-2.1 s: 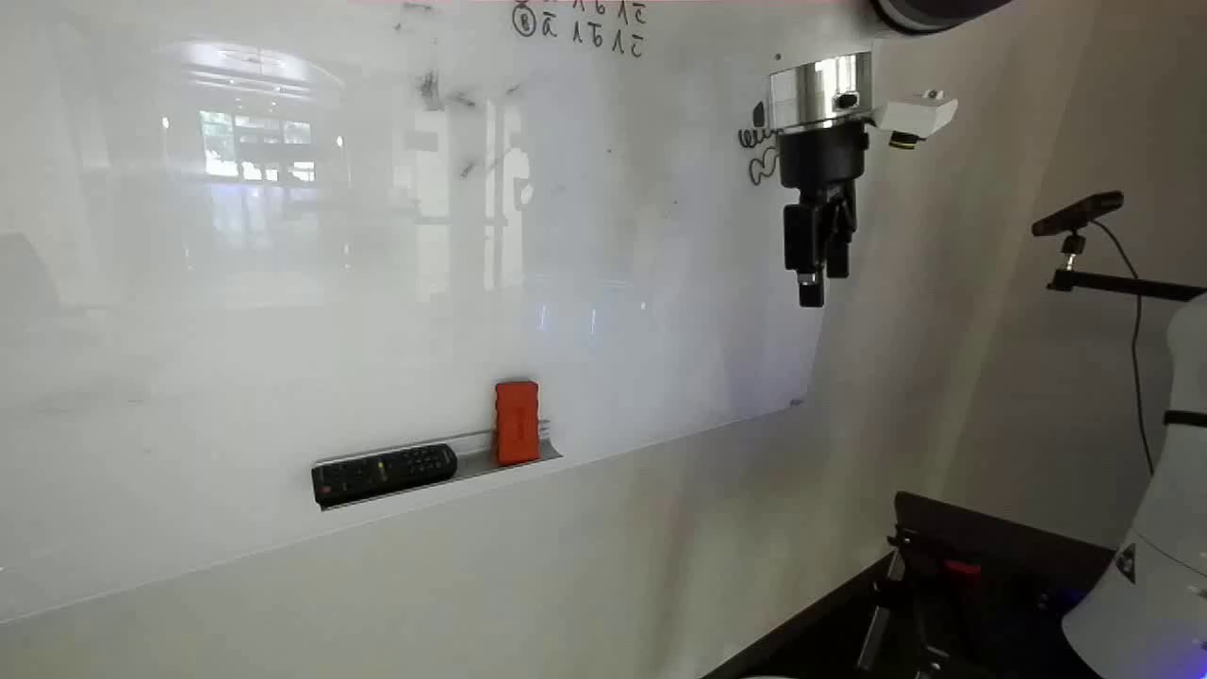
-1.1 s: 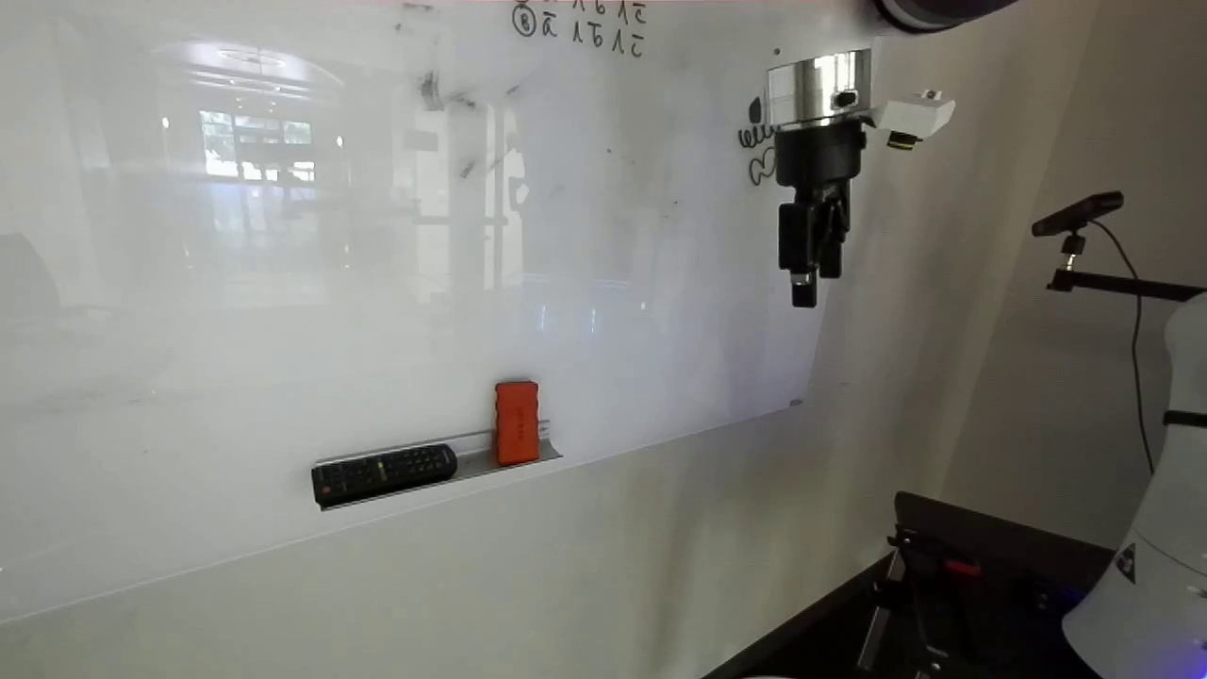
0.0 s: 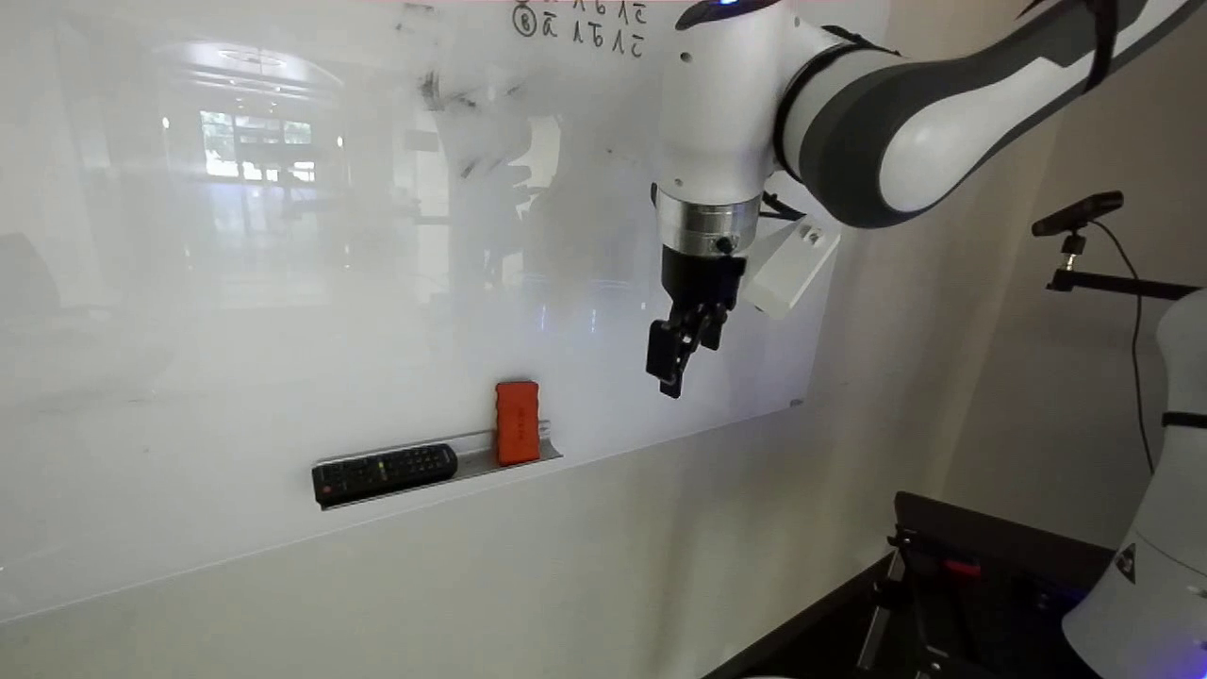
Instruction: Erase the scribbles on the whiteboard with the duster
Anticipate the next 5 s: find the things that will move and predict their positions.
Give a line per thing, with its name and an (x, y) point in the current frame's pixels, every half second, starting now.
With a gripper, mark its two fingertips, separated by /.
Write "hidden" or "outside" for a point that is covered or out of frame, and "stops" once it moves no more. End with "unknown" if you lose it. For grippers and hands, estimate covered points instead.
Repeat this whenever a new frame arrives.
gripper: (705, 347)/(669, 390) (692, 356)/(650, 399) (636, 420)/(577, 456) (616, 414)/(557, 443) (613, 410)/(552, 435) (588, 409)/(524, 421) (576, 424)/(515, 439) (575, 425)/(513, 440) (568, 413)/(507, 428) (563, 407)/(504, 421) (559, 414)/(502, 431)

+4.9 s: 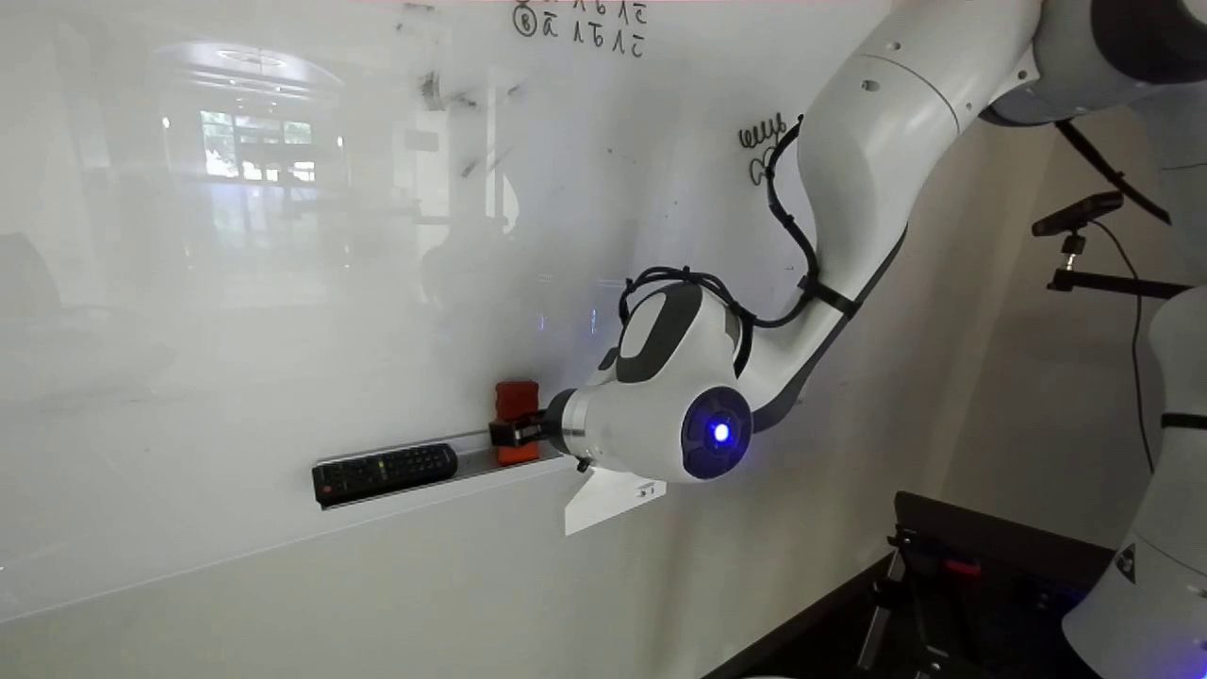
gripper: (560, 412)/(503, 428) (555, 422)/(498, 438) (550, 421)/(493, 437) (547, 420)/(491, 435) (545, 422)/(488, 437) (543, 424)/(486, 439) (536, 426)/(488, 439) (532, 427)/(490, 438) (540, 425)/(482, 445) (539, 420)/(483, 445) (539, 409)/(484, 432)

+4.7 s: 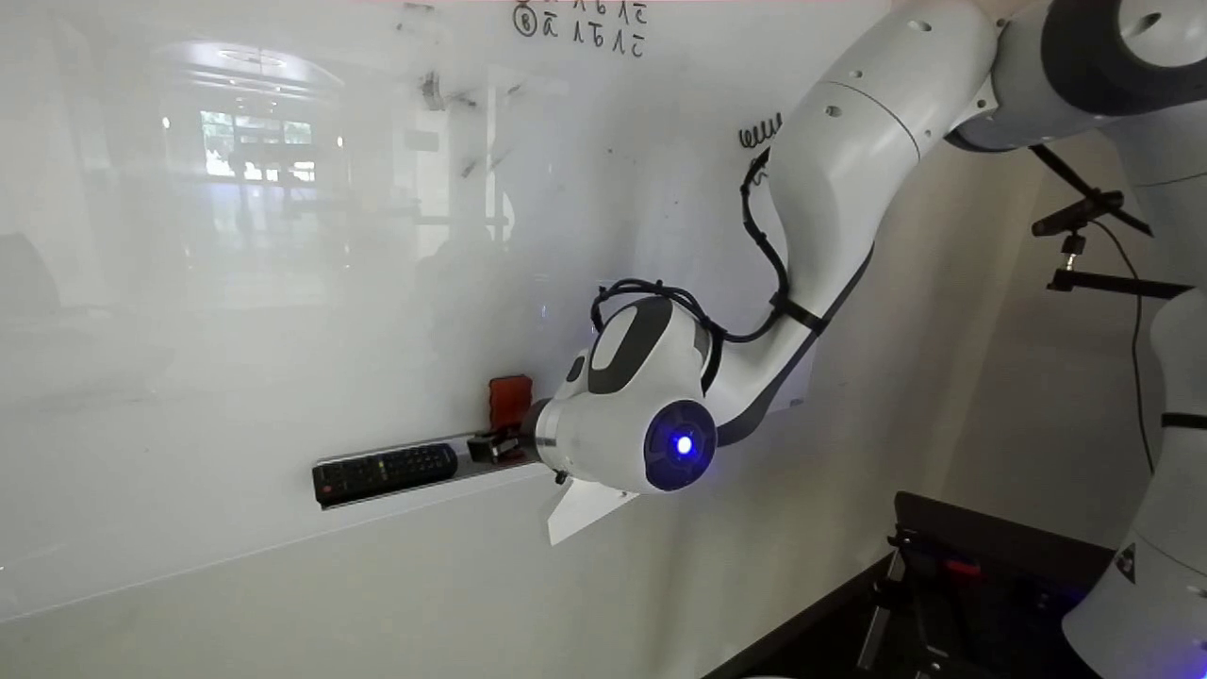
orange whiteboard duster: (509, 417) (509, 417) (508, 417) (514, 417) (541, 399) (586, 317) (639, 226) (663, 215) (691, 197) (751, 130) (778, 102)
gripper: (539, 417)/(483, 441) (541, 404)/(486, 426) (528, 405)/(494, 419) (528, 406)/(496, 420) (559, 396)/(526, 410) (604, 306)/(570, 315) (658, 214)/(626, 224) (688, 198)/(658, 209) (704, 188)/(676, 196) (765, 118)/(740, 122) (794, 90)/(768, 93)

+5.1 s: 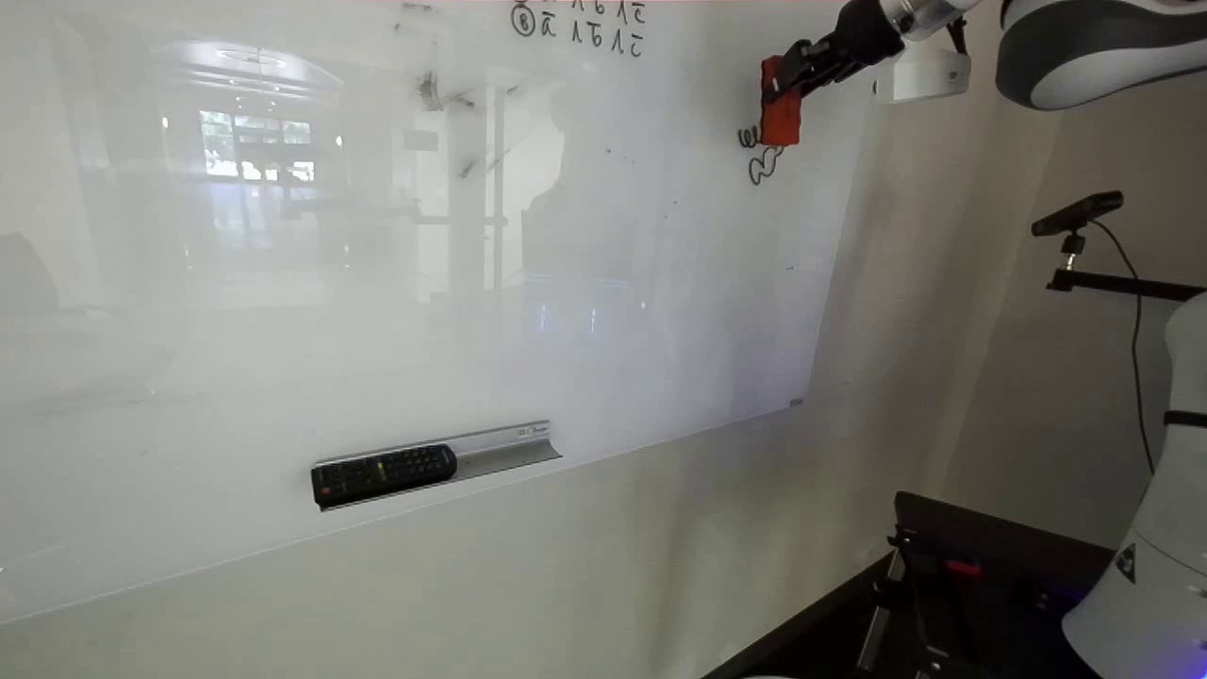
orange whiteboard duster: (781, 100) (793, 107) (779, 121) (770, 129) (762, 131) (746, 139) (743, 131) (766, 120) (804, 122) (787, 132) (761, 142)
gripper: (794, 91)/(768, 95) (806, 99)/(782, 103) (792, 104)/(772, 109) (781, 119)/(762, 124) (773, 119)/(755, 126) (752, 126)/(739, 136) (750, 119)/(740, 128) (772, 110)/(762, 117) (821, 111)/(807, 117) (794, 129)/(781, 134) (773, 133)/(760, 138)

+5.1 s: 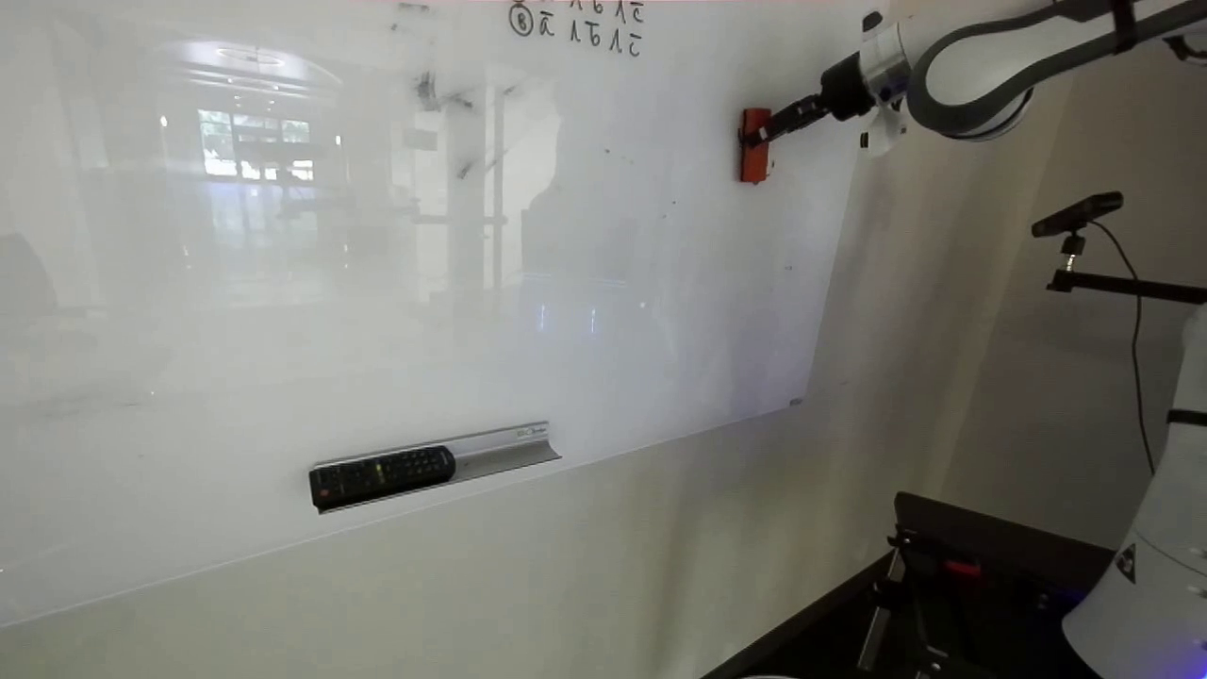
orange whiteboard duster: (754, 145) (729, 151) (741, 149) (752, 153) (763, 158) (769, 164) (712, 190) (679, 223) (677, 232) (651, 279) (621, 321)
gripper: (764, 136)/(751, 140) (738, 142)/(725, 148) (752, 140)/(738, 145) (803, 139)/(785, 141) (814, 142)/(795, 144) (783, 155)/(765, 158) (719, 181)/(704, 186) (689, 212)/(674, 218) (691, 215)/(674, 221) (663, 266)/(644, 271) (632, 308)/(608, 314)

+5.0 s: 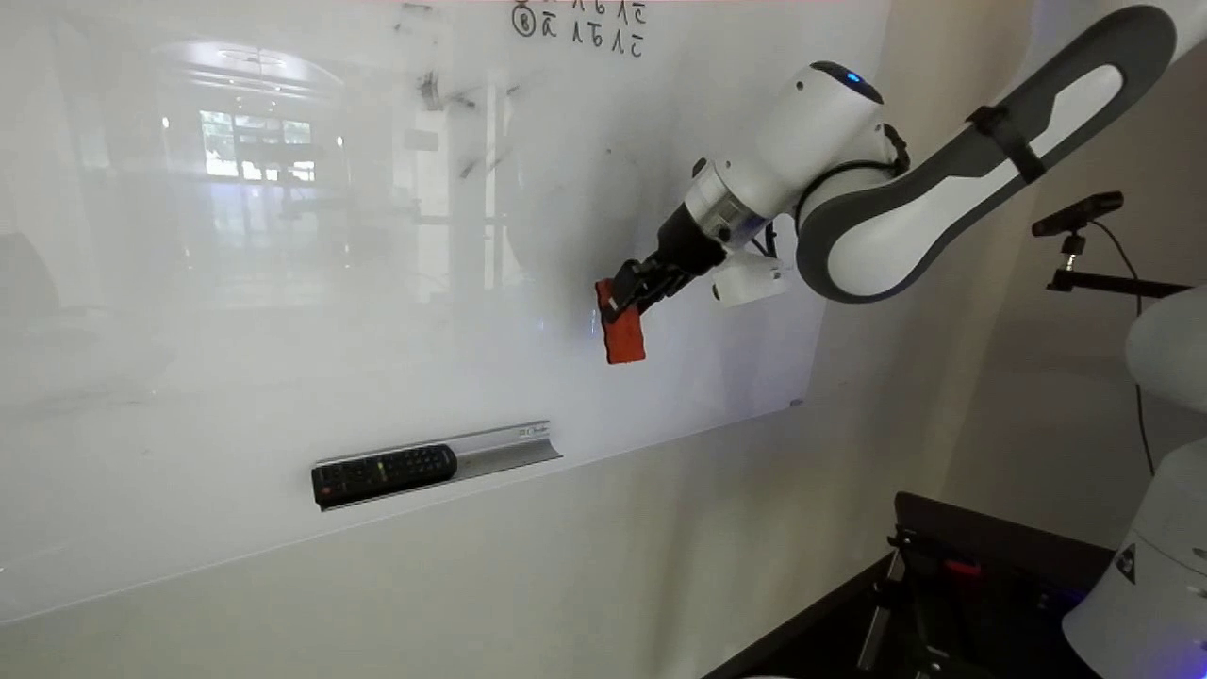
orange whiteboard duster: (621, 321) (615, 337) (596, 348) (576, 360) (556, 372) (529, 387) (502, 402) (498, 419) stops
gripper: (632, 308)/(608, 314) (626, 323)/(601, 330) (615, 326)/(590, 333) (599, 337)/(576, 347) (568, 356)/(544, 367) (540, 385)/(512, 394) (521, 392)/(491, 399) (517, 407)/(485, 413) (516, 414)/(480, 423) (526, 401)/(470, 415) (537, 374)/(479, 392)

